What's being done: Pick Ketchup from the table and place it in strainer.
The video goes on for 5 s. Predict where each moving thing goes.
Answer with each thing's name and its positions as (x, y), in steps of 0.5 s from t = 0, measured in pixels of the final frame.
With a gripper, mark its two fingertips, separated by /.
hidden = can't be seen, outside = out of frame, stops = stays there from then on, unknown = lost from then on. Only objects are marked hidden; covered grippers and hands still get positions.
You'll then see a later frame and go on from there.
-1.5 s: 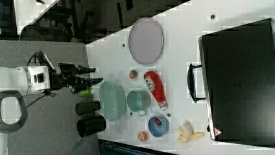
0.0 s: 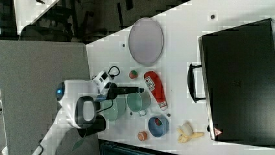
red ketchup bottle: (155, 89) (155, 88) (155, 87) (152, 86) (134, 85) (116, 85) (106, 92) (97, 100) (100, 100) (106, 100) (112, 101)
black robot gripper: (144, 90)/(140, 89) (150, 90)/(146, 89) (156, 90)/(151, 89) (159, 89)/(154, 88) (140, 88)/(136, 87) (122, 87)/(119, 87) (111, 95)/(108, 94) (101, 104)/(99, 103) (104, 105)/(102, 104) (104, 106)/(105, 104) (103, 105)/(107, 101)

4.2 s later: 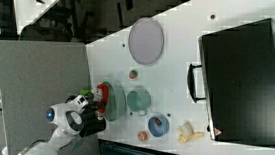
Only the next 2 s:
red ketchup bottle: (102, 100) (110, 101) stops
black robot gripper: (106, 106)/(103, 104) (103, 106)/(107, 103) (104, 104)/(104, 97) (105, 101)/(98, 89) (106, 100)/(95, 85)

